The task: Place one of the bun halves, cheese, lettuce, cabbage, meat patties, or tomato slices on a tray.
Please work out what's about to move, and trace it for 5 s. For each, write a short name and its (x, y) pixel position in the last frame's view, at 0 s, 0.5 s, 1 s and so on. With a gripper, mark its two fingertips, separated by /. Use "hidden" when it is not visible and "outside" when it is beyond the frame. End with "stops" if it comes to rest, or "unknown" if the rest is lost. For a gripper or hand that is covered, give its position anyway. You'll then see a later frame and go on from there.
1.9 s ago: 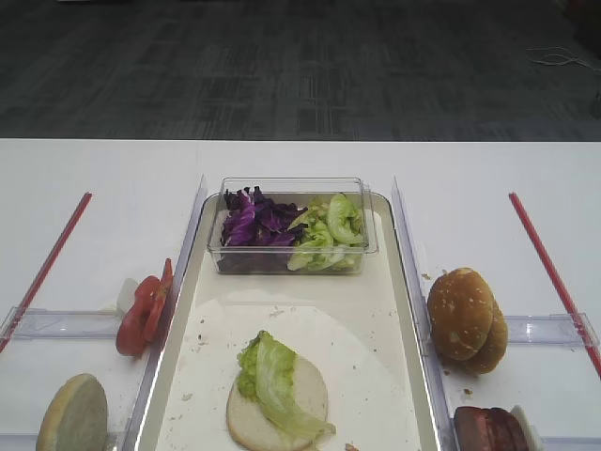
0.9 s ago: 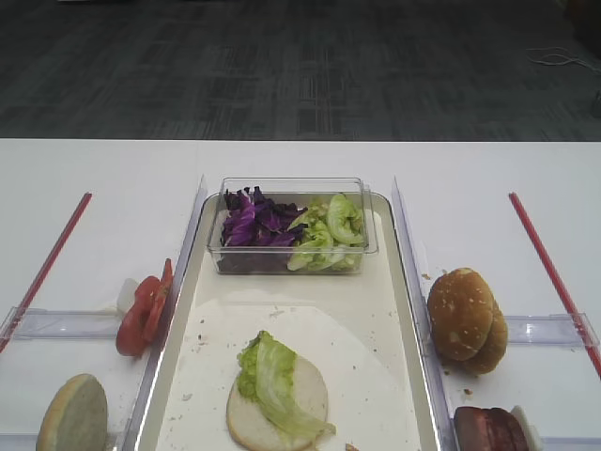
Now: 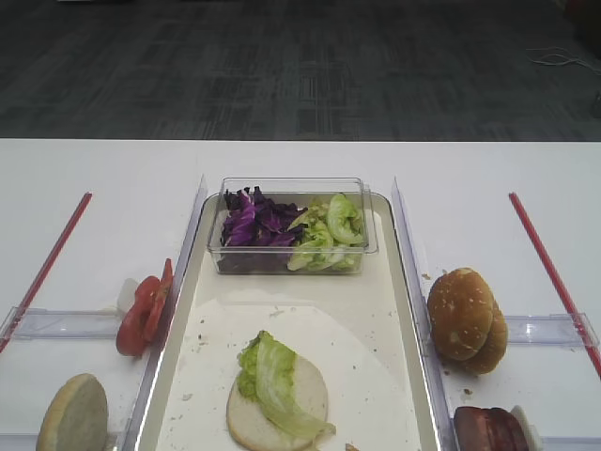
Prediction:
robot's right gripper: outside outside outside outside outside outside outside outside (527, 406)/(564, 402) (473, 425)/(509, 418) (460, 432)/(495, 426)

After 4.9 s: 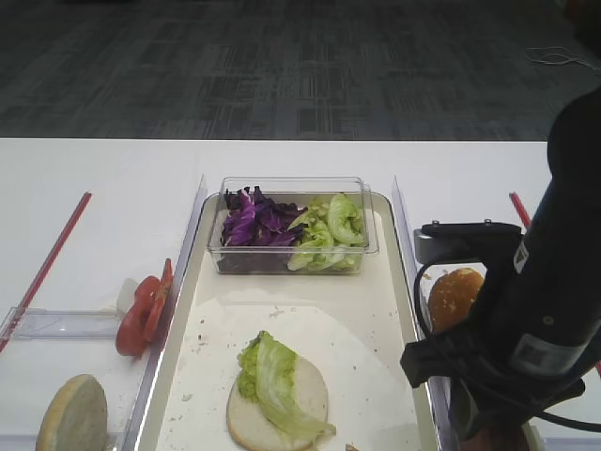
round pink meat slice: (471, 438) (471, 438) (472, 438) (475, 437) (478, 437) (474, 415) (467, 370) (471, 363) (452, 372) (407, 366) (348, 352)
robot's right gripper: (461, 430)/(496, 424) (462, 437)/(490, 432) (475, 436)/(482, 434) (477, 433)/(483, 432) (482, 429)/(488, 427) (484, 410)/(490, 409) (466, 343)/(471, 341) (472, 339)/(477, 337) (454, 349)/(459, 347) (410, 338)/(415, 337) (354, 336)/(358, 336)

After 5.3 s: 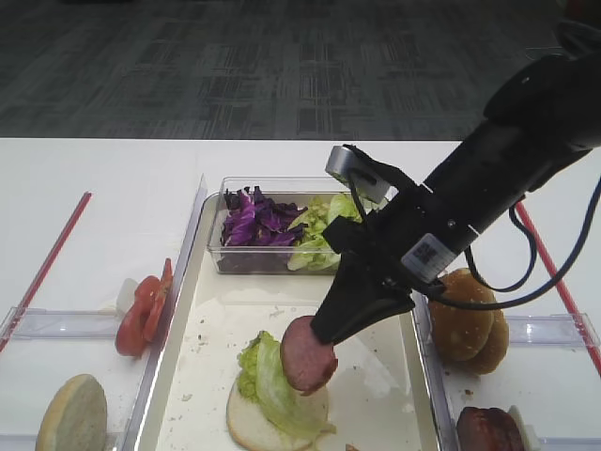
round pink meat slice: (308, 354) (290, 367) (273, 380) (265, 388) (270, 388) (273, 389) (275, 388) (278, 388) stops
robot's right gripper: (320, 332)/(324, 333) (303, 327)/(306, 328) (287, 350)/(290, 351) (275, 372)/(278, 373) (284, 374)/(286, 375) (284, 370)/(287, 370) (283, 369)/(289, 369) (273, 363)/(303, 367) (278, 345)/(310, 349) (276, 311)/(310, 318) (288, 291)/(324, 297)

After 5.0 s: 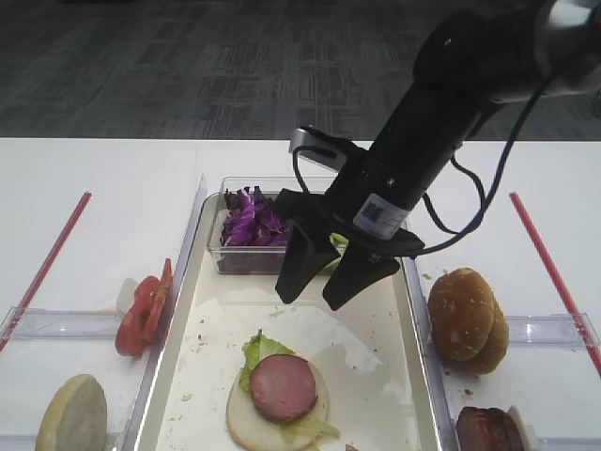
robot's right gripper: (287, 295)/(322, 301) (325, 266)/(359, 266) (381, 262)/(415, 255) (423, 255)/(459, 245) (456, 240)/(491, 232) (554, 217)/(593, 215) (576, 215)/outside (589, 245)/outside outside outside outside

